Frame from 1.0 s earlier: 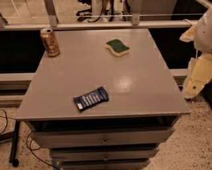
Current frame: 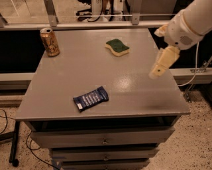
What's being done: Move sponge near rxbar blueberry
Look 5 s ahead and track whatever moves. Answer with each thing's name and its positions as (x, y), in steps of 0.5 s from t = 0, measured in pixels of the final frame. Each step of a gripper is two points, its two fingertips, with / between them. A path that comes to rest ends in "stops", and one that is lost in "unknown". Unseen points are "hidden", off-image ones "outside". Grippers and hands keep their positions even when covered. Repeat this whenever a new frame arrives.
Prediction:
green and yellow sponge: (117, 47) (117, 47) (117, 47) (117, 47) (117, 46) (117, 47) (117, 48) (120, 61) (123, 75) (123, 83) (124, 88)
robot gripper: (152, 77)/(155, 33) (131, 66)/(138, 32) (118, 61)/(129, 35) (117, 57)/(125, 38) (116, 53)/(121, 41) (118, 54)/(121, 43) (120, 55)/(121, 44) (125, 69)/(124, 55) (130, 84)/(125, 66) (130, 91)/(124, 73) (132, 97)/(124, 74)

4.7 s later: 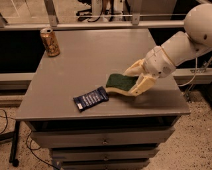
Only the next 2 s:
green and yellow sponge: (123, 85) (124, 89) (126, 93) stops
robot gripper: (130, 94)/(124, 75) (134, 99)/(125, 73) (137, 104)/(126, 71) (146, 104)/(132, 61) (155, 93)/(144, 52)

